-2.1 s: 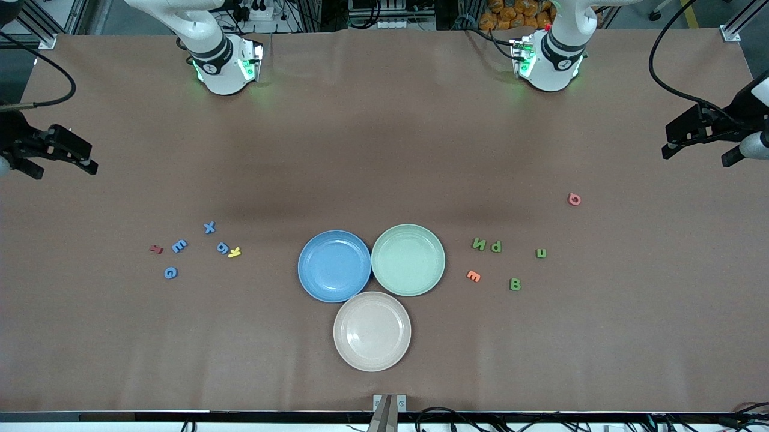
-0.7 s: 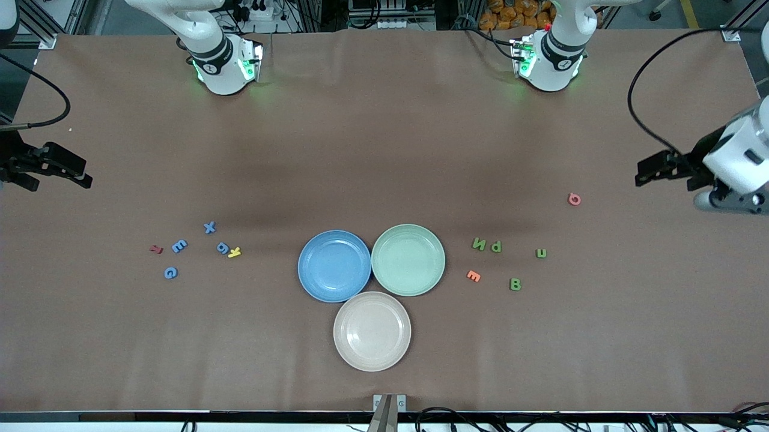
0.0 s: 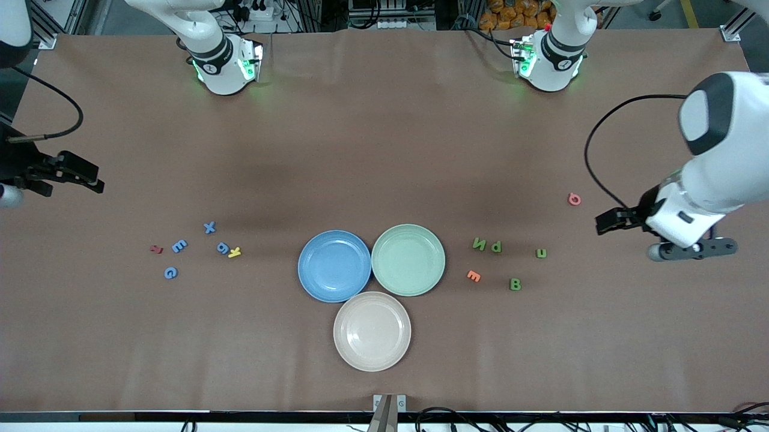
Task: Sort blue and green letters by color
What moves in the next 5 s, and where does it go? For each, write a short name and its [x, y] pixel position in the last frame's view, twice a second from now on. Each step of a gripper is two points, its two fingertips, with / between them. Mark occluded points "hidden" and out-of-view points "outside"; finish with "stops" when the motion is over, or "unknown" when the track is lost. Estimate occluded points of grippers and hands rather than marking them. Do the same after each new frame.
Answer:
green letter B: [514, 284] [514, 284] [514, 284] [514, 284] hidden hidden hidden hidden hidden hidden [468, 284]
robot's left gripper: [601, 231]/[642, 227] [562, 246]/[601, 243] [531, 273]/[566, 268] [516, 276]/[549, 275] [508, 281]/[541, 279] [500, 281]/[533, 281] [501, 282]/[533, 283] [501, 286]/[518, 283] [503, 287]/[511, 285] [488, 291]/[497, 288] [447, 276]/[456, 273]
robot's right gripper: [55, 192]/[102, 189] [108, 220]/[150, 215] [160, 236]/[197, 227] [184, 243]/[216, 230] [187, 238]/[214, 221] [193, 236]/[219, 220] [198, 234]/[220, 220] [205, 231]/[213, 226] [205, 231]/[213, 226] [201, 238]/[210, 233] [224, 245]/[234, 241]

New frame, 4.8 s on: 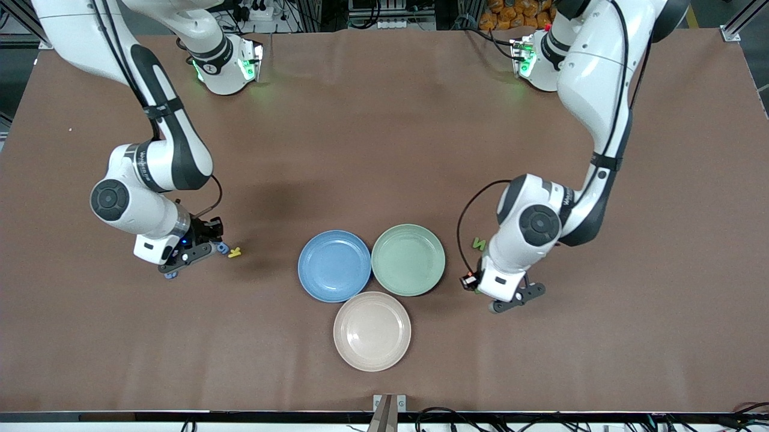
green letter B: [478, 289] [456, 278] [434, 267] [425, 262] stops
robot's left gripper: [473, 288]/[481, 284] [424, 260]/[433, 257] [421, 257]/[441, 252] [451, 257]/[485, 252] [490, 244]/[523, 243] [490, 241]/[522, 239] [486, 249]/[517, 248] [483, 249]/[514, 248] [483, 249]/[514, 248] [484, 249]/[515, 249] [492, 253]/[510, 252]
robot's right gripper: [210, 243]/[220, 238] [250, 244]/[261, 241] [303, 248]/[313, 246] [325, 255]/[335, 252] [321, 258]/[339, 254] [313, 263]/[345, 255] [290, 270]/[322, 258] [246, 277]/[279, 263] [192, 284]/[226, 269] [161, 284]/[196, 273] [145, 274]/[179, 266]

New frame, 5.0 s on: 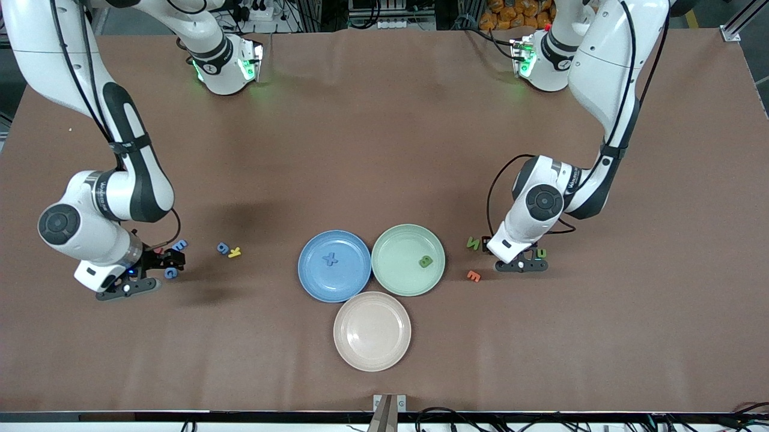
blue letter E: [179, 246] [179, 246] [179, 246] [179, 246] [179, 246] [179, 246] [180, 246] [181, 246] [182, 246] [186, 247] [204, 248]
robot's left gripper: [491, 252]/[511, 252] [495, 254]/[505, 254] [491, 266]/[501, 265] [461, 268]/[470, 265] [421, 262]/[431, 258] [425, 264]/[454, 254] [464, 279]/[490, 261] [471, 278]/[486, 252] [476, 266]/[491, 238] [469, 265]/[481, 238] [469, 263]/[479, 236]
robot's right gripper: [146, 275]/[180, 267] [140, 251]/[172, 252] [150, 236]/[177, 247] [157, 223]/[179, 244] [154, 228]/[173, 252] [165, 238]/[182, 261] [165, 240]/[181, 262] [170, 242]/[182, 258] [176, 249]/[180, 255] [178, 249]/[183, 256] [193, 250]/[199, 256]

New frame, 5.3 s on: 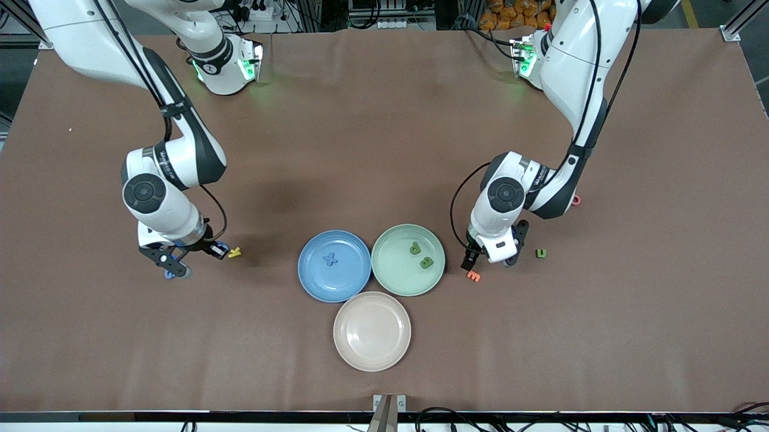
blue letter E: [217, 248] hidden [305, 256] [312, 262] [316, 268] stops
robot's left gripper: [467, 263]/[477, 236] [466, 264]/[476, 238] [466, 261]/[473, 243] [466, 258]/[470, 247] [474, 268]/[477, 257] [467, 267]/[471, 255] [421, 247]/[426, 236] [400, 250]/[409, 235] [412, 256]/[430, 232] [461, 269]/[484, 245] [532, 285]/[556, 261]
robot's right gripper: [211, 250]/[219, 255] [251, 247]/[261, 250] [296, 249]/[306, 251] [314, 256]/[324, 257] [310, 263]/[333, 265] [292, 270]/[326, 270] [274, 281]/[308, 276] [232, 298]/[265, 285] [200, 305]/[229, 283] [192, 295]/[220, 272] [205, 277]/[232, 254]

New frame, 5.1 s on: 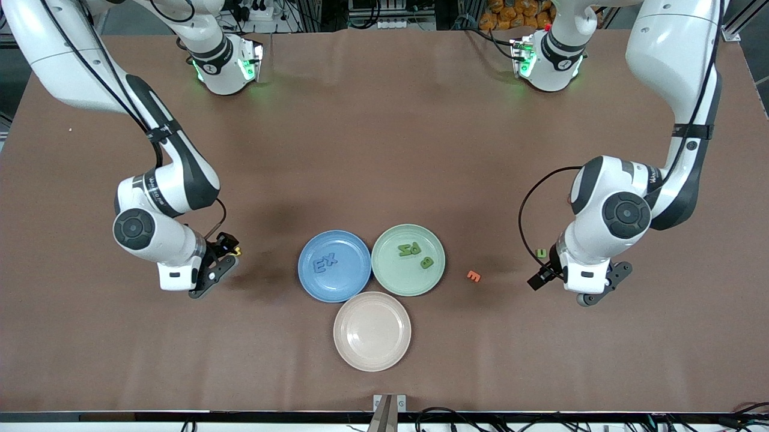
robot's left gripper: [536, 283]/[562, 260] [542, 263]/[572, 246] [532, 242]/[563, 233] [530, 245]/[561, 241] [528, 250]/[559, 248] [526, 249]/[556, 249] [527, 251]/[558, 251] [529, 252]/[555, 252] [538, 255]/[547, 254] [537, 263]/[546, 261] [508, 267]/[517, 265]
robot's right gripper: [208, 276]/[234, 252] [211, 266]/[234, 242] [208, 262]/[230, 238] [210, 260]/[231, 236] [212, 261]/[232, 237] [213, 262]/[232, 240] [220, 257]/[226, 250] [217, 255]/[223, 249] [213, 256]/[220, 250] [231, 256]/[239, 251] [273, 251]/[282, 248]

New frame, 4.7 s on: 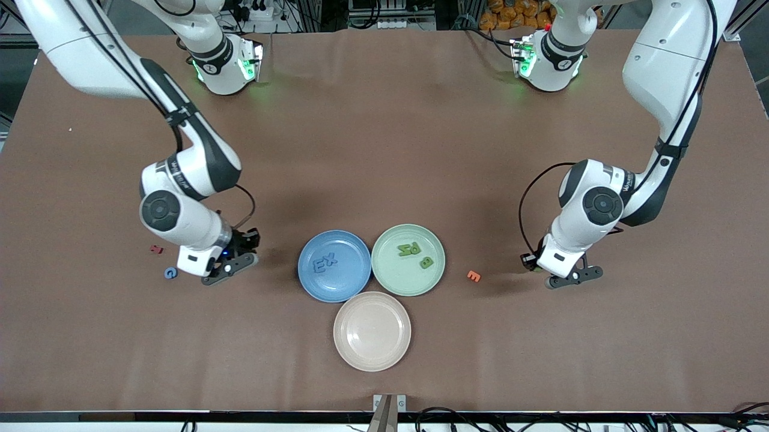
green letter U: hidden hidden [447, 251] [431, 250] stops
robot's left gripper: [532, 268]/[541, 266] [486, 263]/[495, 260] [441, 250]/[449, 246] [426, 253]/[439, 246] [437, 261]/[466, 247] [487, 278]/[516, 263] [516, 265]/[547, 252] [536, 241]/[569, 231] [541, 212]/[575, 203] [570, 207]/[609, 197] [611, 184]/[658, 177]
robot's right gripper: [246, 255]/[254, 251] [282, 251]/[291, 249] [311, 252]/[320, 251] [324, 255]/[333, 255] [310, 260]/[336, 260] [291, 271]/[323, 265] [262, 281]/[294, 273] [204, 293]/[237, 284] [160, 298]/[194, 294] [127, 301]/[162, 294] [129, 297]/[162, 287]

